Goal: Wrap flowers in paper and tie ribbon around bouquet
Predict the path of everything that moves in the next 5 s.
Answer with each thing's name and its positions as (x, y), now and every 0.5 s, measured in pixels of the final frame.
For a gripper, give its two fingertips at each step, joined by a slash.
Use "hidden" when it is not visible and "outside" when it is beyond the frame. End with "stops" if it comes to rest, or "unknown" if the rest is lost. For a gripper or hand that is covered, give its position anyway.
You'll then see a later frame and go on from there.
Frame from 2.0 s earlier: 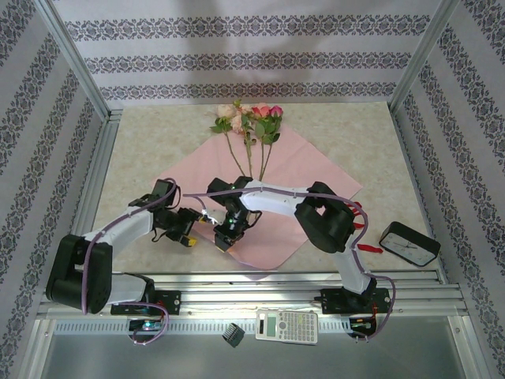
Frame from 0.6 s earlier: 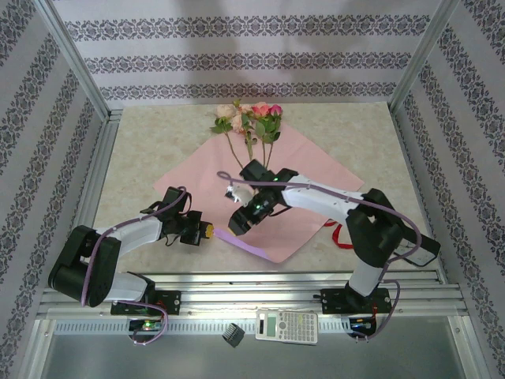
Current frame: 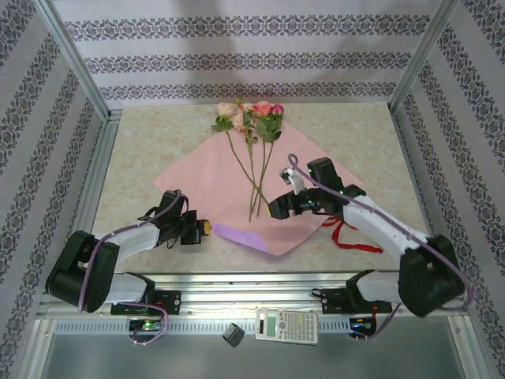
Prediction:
robot's left gripper: (210, 229)/(210, 229) (205, 230)/(205, 230) (205, 230)/(205, 230) (202, 223)/(202, 206) (195, 230)/(199, 212) (197, 223)/(204, 208) (202, 215)/(207, 204) (203, 210)/(203, 210) (200, 214)/(200, 214) stops
robot's right gripper: (266, 209)/(279, 203) (259, 236)/(265, 222) (251, 241)/(254, 233) (245, 205)/(246, 205) (245, 188)/(245, 188) (251, 183)/(251, 183) (252, 183)/(252, 183) (250, 183)/(252, 183) (282, 187)/(293, 194) (267, 223)/(272, 236) (272, 226)/(275, 235)

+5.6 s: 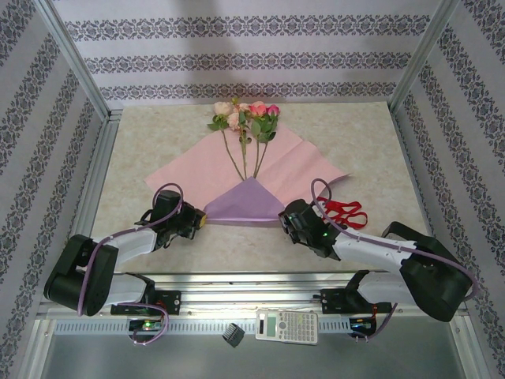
robot's left gripper: (204, 216)/(204, 216) (206, 221)/(209, 207) (213, 222)/(215, 215) (225, 217)/(225, 217) (226, 217)/(226, 217) (226, 215)/(226, 214) (227, 216)/(227, 216) (224, 219)/(224, 218) (206, 222)/(207, 219) (203, 223)/(203, 223) (204, 223)/(204, 223)
robot's right gripper: (283, 215)/(283, 215) (286, 221)/(286, 221) (286, 221)/(286, 221) (268, 216)/(273, 229) (243, 218)/(246, 227) (244, 215)/(245, 219) (258, 213)/(259, 215) (285, 218)/(287, 222) (290, 223)/(290, 223) (289, 213)/(299, 227) (241, 209)/(245, 209)

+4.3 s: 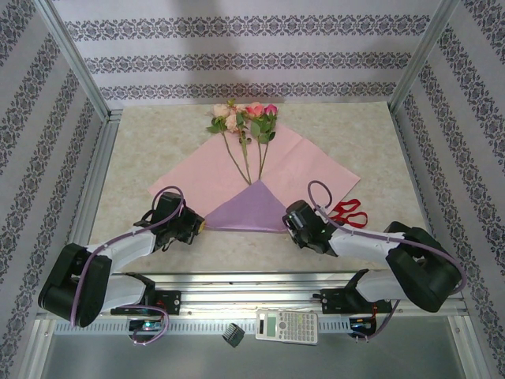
pink and purple wrapping paper: (254, 181) (254, 181) (255, 182) (257, 182) (266, 182) (276, 184) (281, 184) stops
robot's left gripper: (203, 223)/(203, 223) (203, 224)/(203, 224) (204, 220)/(204, 220) (212, 216)/(212, 216) (220, 213)/(220, 213) (247, 215)/(251, 216) (253, 224)/(265, 229) (258, 234)/(266, 235) (239, 213)/(251, 210) (236, 222)/(246, 217) (239, 221)/(245, 217)
robot's right gripper: (288, 219)/(292, 228) (282, 208)/(290, 212) (225, 224)/(226, 224) (225, 228)/(228, 229) (232, 214)/(238, 217) (274, 217)/(275, 218) (286, 214)/(289, 216) (274, 211)/(277, 213) (277, 216)/(278, 218) stops

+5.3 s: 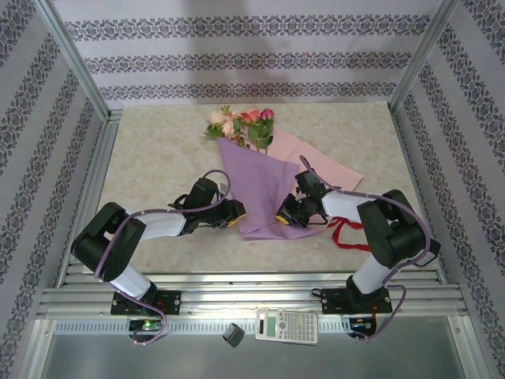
robot's left gripper: (240, 217)/(246, 213) (242, 231)/(248, 226) (247, 229)/(247, 229) (250, 223)/(250, 223) (250, 222)/(250, 222) (249, 223)/(249, 223) (244, 223)/(247, 217) (240, 215)/(245, 208) (240, 202)/(243, 197) (235, 185)/(238, 180) (230, 172)/(232, 168)
robot's right gripper: (278, 217)/(279, 218) (277, 217)/(278, 217) (276, 214)/(280, 218) (264, 222)/(273, 240) (254, 218)/(257, 235) (252, 222)/(253, 226) (253, 224)/(253, 224) stops

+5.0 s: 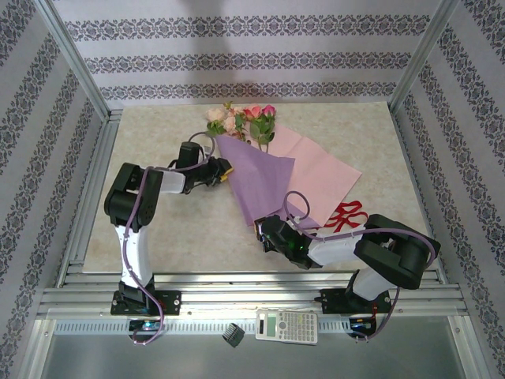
pink and purple wrapping paper: (282, 178) (284, 176) (285, 176) (284, 177) (283, 179) (283, 179) (283, 179) (283, 179) (284, 180) (282, 179) (272, 179)
robot's left gripper: (230, 172)/(232, 168) (223, 153)/(225, 151) (222, 148)/(225, 142) (218, 146)/(223, 137) (254, 203)/(259, 196) (259, 216)/(264, 210) (260, 215)/(266, 209) (271, 213)/(277, 208) (274, 219)/(280, 214) stops
robot's right gripper: (256, 223)/(256, 223) (254, 219)/(254, 220) (254, 219)/(254, 219) (251, 219)/(252, 225) (297, 180)/(304, 195) (344, 179)/(355, 190) (340, 188)/(351, 197) (340, 189)/(349, 198) (340, 193)/(349, 201) (344, 192)/(344, 192) (321, 167)/(321, 167)

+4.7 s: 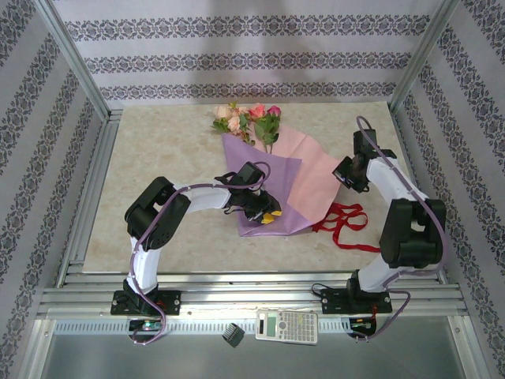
pink and purple wrapping paper: (279, 178) (267, 179) (256, 176) (252, 175) (251, 174) (250, 174) (249, 174) (247, 174) (243, 174) (239, 174) (237, 173)
robot's left gripper: (274, 219)/(280, 214) (273, 218)/(278, 214) (269, 215)/(271, 214) (239, 206)/(240, 203) (238, 210)/(238, 209) (235, 208)/(236, 206) (229, 214)/(236, 203) (233, 215)/(238, 208) (235, 211)/(237, 209) (227, 212)/(227, 212) (224, 211)/(224, 211)
robot's right gripper: (342, 181)/(342, 181) (301, 164)/(301, 164) (258, 161)/(258, 161) (248, 162)/(248, 162) (225, 168)/(225, 168) (220, 169)/(220, 169) (218, 176)/(218, 176) (218, 176)/(218, 176) (216, 177)/(216, 178) (228, 164)/(235, 174) (252, 213)/(260, 221)

